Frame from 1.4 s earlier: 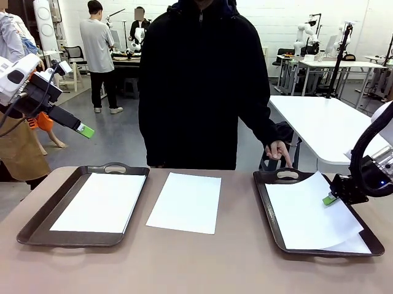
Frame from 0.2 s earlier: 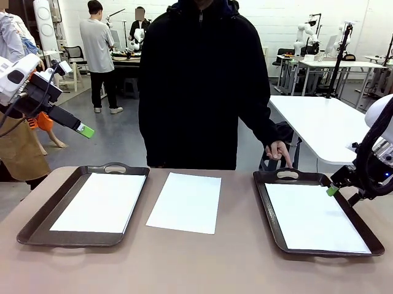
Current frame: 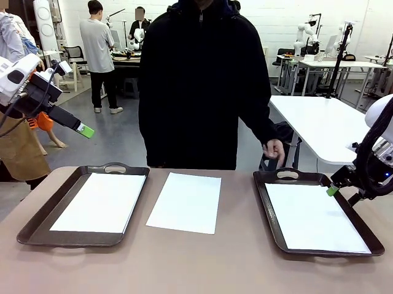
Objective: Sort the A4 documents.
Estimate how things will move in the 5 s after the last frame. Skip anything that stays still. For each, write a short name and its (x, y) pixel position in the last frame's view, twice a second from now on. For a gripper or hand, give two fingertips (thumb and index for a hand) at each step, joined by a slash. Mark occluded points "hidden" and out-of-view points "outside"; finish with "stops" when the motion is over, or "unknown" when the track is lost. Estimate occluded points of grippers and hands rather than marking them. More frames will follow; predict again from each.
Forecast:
white A4 sheet: (187, 203) (187, 203) (187, 203) (187, 203) (187, 203) (187, 203) (187, 203) (186, 202) (187, 174) (189, 161) (193, 160)
hand on the left: outside outside outside (161, 170)/(157, 174) (162, 170)/(157, 174) (165, 170)/(161, 176) (169, 170)/(164, 179) (172, 174)/(165, 178) (168, 156)/(161, 158) (169, 146)/(161, 148) (173, 144)/(166, 147)
hand on the right: (265, 152)/(280, 167) (255, 158)/(266, 169) (244, 165)/(251, 172) (236, 170)/(240, 174) (235, 170)/(239, 175) (230, 171)/(235, 180) (224, 173)/(231, 185) (217, 173)/(223, 186) (215, 158)/(221, 164) (215, 148)/(221, 153) (220, 147)/(225, 151)
robot's right gripper: (349, 204)/(329, 195) (349, 204)/(329, 195) (349, 204)/(329, 195) (351, 182)/(332, 176) (354, 133)/(347, 134) (352, 143)/(352, 144) stops

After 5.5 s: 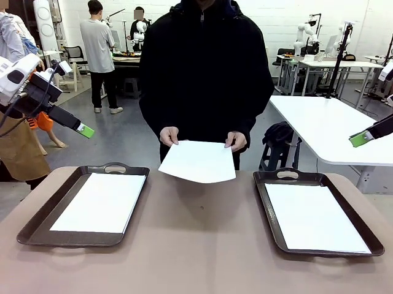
white A4 sheet: (198, 161) (193, 162) (188, 162) (190, 158) (190, 157) (191, 157) (193, 158) (195, 159) stops
hand on the left: (177, 145)/(171, 147) (171, 145)/(164, 148) (164, 146)/(158, 149) (169, 143)/(162, 146) (170, 142)/(163, 145) (170, 143)/(164, 146) (171, 144)/(165, 146) stops
hand on the right: (226, 147)/(232, 151) (251, 152)/(267, 158) (276, 156)/(302, 165) (281, 155)/(307, 164) (279, 156)/(304, 167) (278, 156)/(303, 168) (278, 155)/(302, 168) outside outside outside outside
robot's right gripper: (352, 144)/(352, 144) (352, 144)/(352, 144) (352, 144)/(352, 144) (352, 144)/(352, 144) (342, 150)/(341, 147) (294, 168)/(293, 151) (257, 159)/(257, 139) (238, 169)/(236, 149) (225, 164)/(224, 143) (221, 167)/(220, 145) (219, 168)/(219, 146)

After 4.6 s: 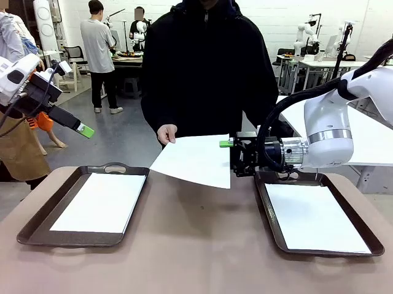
white A4 sheet: (196, 160) (196, 160) (196, 160) (195, 162) (194, 163) (200, 168) (204, 171) (205, 171) (213, 173) (262, 174) (296, 185)
hand on the left: (174, 143)/(168, 146) (174, 143)/(168, 146) (174, 143)/(168, 146) (174, 143)/(168, 146) (173, 143)/(167, 146) (171, 152)/(179, 159) (161, 165)/(159, 170) outside outside outside outside
robot's right gripper: (221, 167)/(220, 145) (219, 169)/(219, 146) (216, 165)/(216, 151) (212, 162)/(212, 159) (212, 161)/(212, 161) (212, 160)/(212, 160) (212, 160)/(212, 160) (212, 160)/(212, 160) (217, 162)/(217, 162) (278, 161)/(278, 161) (301, 173)/(301, 173)

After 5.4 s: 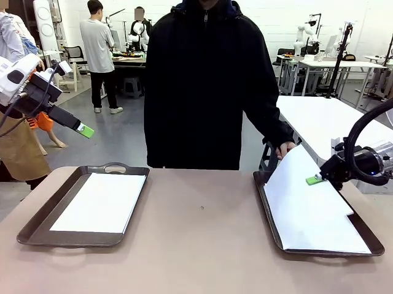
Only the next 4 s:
white A4 sheet: (304, 200) (311, 209) (312, 210) (313, 212) (313, 214) (314, 215) stops
hand on the right: (279, 157)/(303, 168) (279, 157)/(303, 169) (279, 157)/(303, 169) (279, 157)/(303, 169) (278, 157)/(302, 168) (276, 157)/(298, 167) (262, 159)/(278, 165) (249, 161)/(258, 163) (241, 162)/(246, 161)
robot's right gripper: (308, 184)/(308, 184) (320, 200)/(320, 200) (324, 206)/(323, 206) (323, 208)/(321, 207) (330, 209)/(323, 204) (342, 211)/(327, 204) (346, 210)/(327, 201) stops

